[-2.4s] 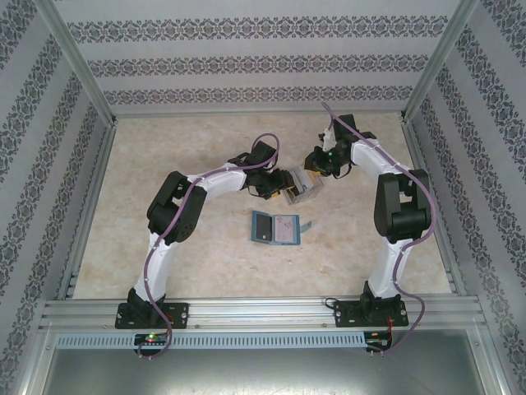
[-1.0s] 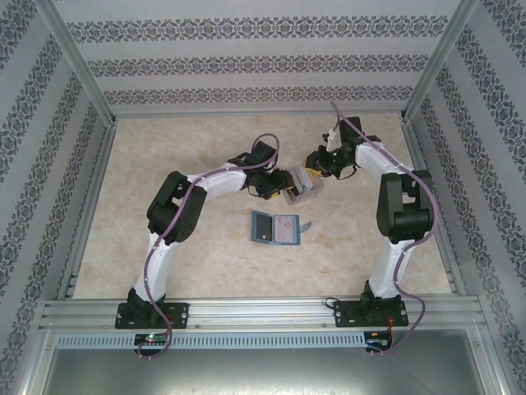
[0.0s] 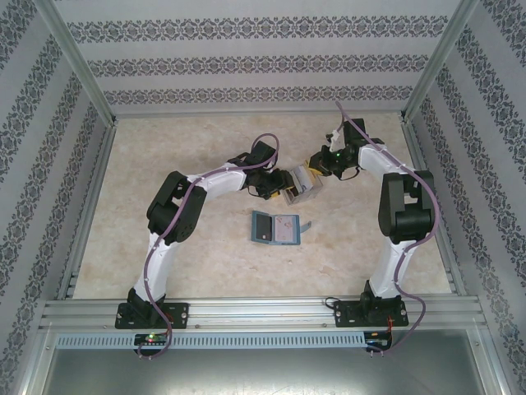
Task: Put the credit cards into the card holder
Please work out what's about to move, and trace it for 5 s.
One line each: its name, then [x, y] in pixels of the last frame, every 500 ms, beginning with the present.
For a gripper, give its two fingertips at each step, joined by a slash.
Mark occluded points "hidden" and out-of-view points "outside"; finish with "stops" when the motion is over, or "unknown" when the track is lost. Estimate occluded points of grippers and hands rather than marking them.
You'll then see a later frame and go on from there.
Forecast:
orange credit card: [312, 174] [312, 174] [313, 174] [314, 174] [315, 175] [317, 177] [318, 181] [320, 182] [326, 176] [325, 172] [305, 181]
robot's left gripper: [280, 193]/[291, 187] [280, 193]/[291, 187] [280, 193]/[291, 187] [280, 194]/[291, 187] [280, 194]/[291, 187] [280, 194]/[292, 187] [280, 194]/[292, 187] [280, 193]/[292, 187] [278, 195]/[291, 189] [273, 194]/[288, 187] [282, 183]/[295, 175]
robot's right gripper: [308, 168]/[309, 169] [308, 167]/[310, 169] [308, 168]/[309, 168] [312, 168]/[313, 169] [315, 171]/[317, 172] [318, 171]/[320, 172] [320, 179]/[322, 180] [324, 182]/[324, 182] [331, 172]/[331, 172] [335, 167]/[335, 167] [305, 180]/[305, 180]

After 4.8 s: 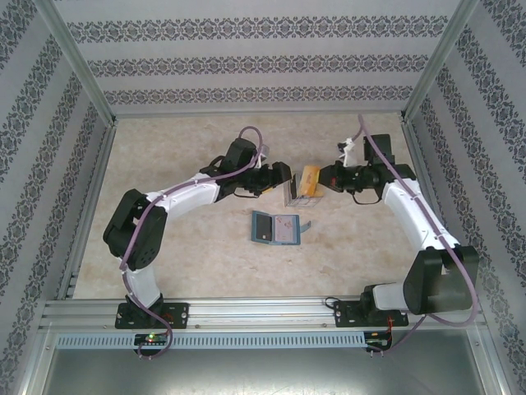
orange credit card: [309, 181] [297, 182] [295, 177] [300, 190] [302, 212] [299, 223] [295, 221] [296, 219] [298, 221] stops
robot's left gripper: [275, 185]/[291, 177] [292, 178]/[295, 175] [291, 170]/[291, 170] [281, 181]/[287, 171] [242, 219]/[259, 213] [245, 227]/[256, 223] [249, 229]/[252, 229] stops
robot's right gripper: [315, 180]/[315, 180] [302, 181]/[302, 181] [300, 178]/[302, 181] [303, 177]/[303, 177] [305, 226]/[305, 226] [301, 223]/[301, 223] [298, 221]/[298, 221] [301, 217]/[301, 217] [301, 223]/[301, 224] stops

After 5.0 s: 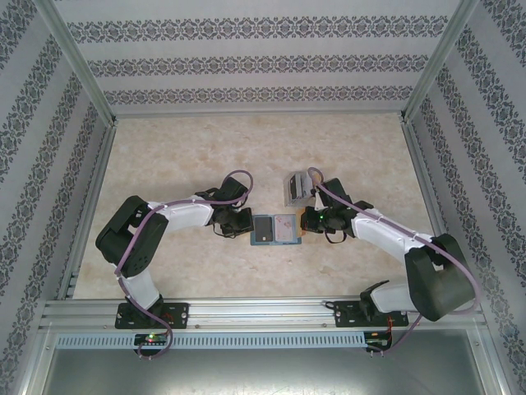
orange credit card: [301, 222] [298, 221] [290, 216] [285, 217] [285, 218] [284, 218] [283, 218] [287, 214] [302, 203] [279, 225] [277, 225]
robot's right gripper: [303, 224]/[303, 224] [299, 222]/[299, 222] [291, 218]/[291, 218] [286, 219]/[287, 219] [286, 220]/[286, 220] [285, 219]/[285, 219] [285, 219]/[285, 219] [284, 220]/[284, 220] [303, 205]/[303, 205] [282, 227]/[282, 227] [280, 225]/[280, 225]

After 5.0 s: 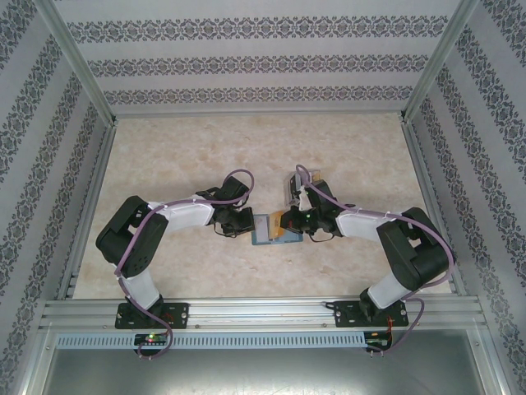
orange credit card: [277, 225] [274, 226] [270, 227] [267, 228] stops
robot's left gripper: [251, 230]/[252, 230] [251, 230]/[252, 230] [251, 231]/[252, 230] [251, 230]/[252, 230] [251, 230]/[252, 230] [251, 230]/[251, 230] [244, 225]/[249, 223] [249, 218]/[255, 216] [262, 224]/[264, 223] [261, 224]/[264, 223] [259, 216]/[266, 214]
robot's right gripper: [280, 225]/[280, 225] [280, 229]/[280, 229] [273, 229]/[273, 229] [276, 227]/[281, 229] [274, 230]/[276, 230] [269, 228]/[271, 229] [287, 203]/[296, 205] [290, 189]/[292, 188] [280, 224]/[282, 224] [292, 227]/[297, 227] [293, 178]/[305, 177]

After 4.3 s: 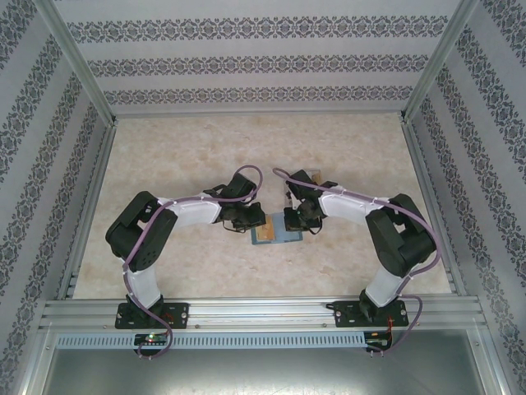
black credit card: hidden hidden hidden [293, 187] [295, 187] [302, 190] [300, 185] [289, 186] [281, 189] [276, 201] [269, 218]
clear card stand with cards: [303, 188] [303, 188] [303, 188] [303, 188] [306, 188] [311, 190] [313, 188] stops
robot's left gripper: [261, 224]/[263, 223] [260, 221]/[266, 220] [257, 214]/[264, 212] [251, 214]/[258, 212] [250, 214]/[257, 212] [250, 214]/[257, 212] [253, 214]/[263, 211] [271, 195]/[279, 186] [276, 190]/[278, 188] [267, 201]/[267, 201] [265, 221]/[266, 221]
robot's right gripper: [290, 228]/[293, 228] [292, 191]/[304, 190] [294, 184]/[305, 182] [294, 185]/[303, 182] [298, 183]/[304, 180] [301, 179]/[302, 179] [304, 178]/[304, 178] [291, 187]/[291, 187] [289, 185]/[289, 185] [289, 202]/[292, 204] [296, 221]/[299, 223]

